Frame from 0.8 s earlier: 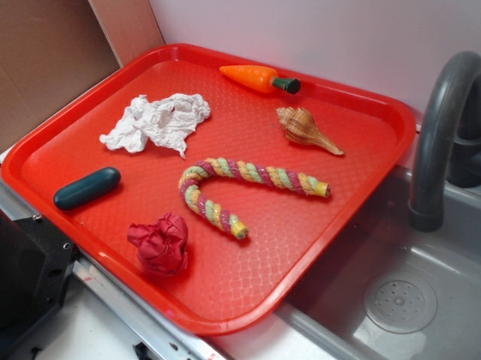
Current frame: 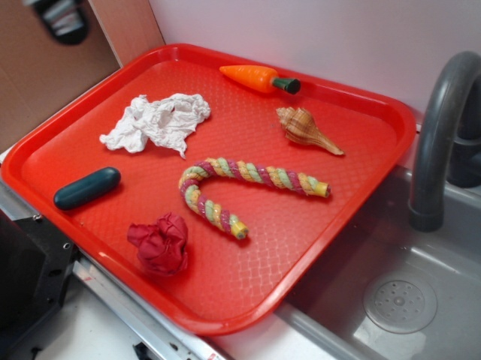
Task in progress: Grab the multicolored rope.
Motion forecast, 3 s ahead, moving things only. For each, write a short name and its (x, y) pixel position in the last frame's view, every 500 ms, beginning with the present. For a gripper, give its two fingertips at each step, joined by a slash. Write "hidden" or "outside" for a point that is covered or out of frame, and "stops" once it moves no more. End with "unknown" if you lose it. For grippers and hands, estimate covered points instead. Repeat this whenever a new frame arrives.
robot's right gripper: outside/(95, 28) (218, 43)/(206, 93) (261, 108)/(244, 154) (270, 143)/(250, 190) (272, 157)/(254, 200) (267, 167)/(260, 188) (240, 126)/(242, 145)

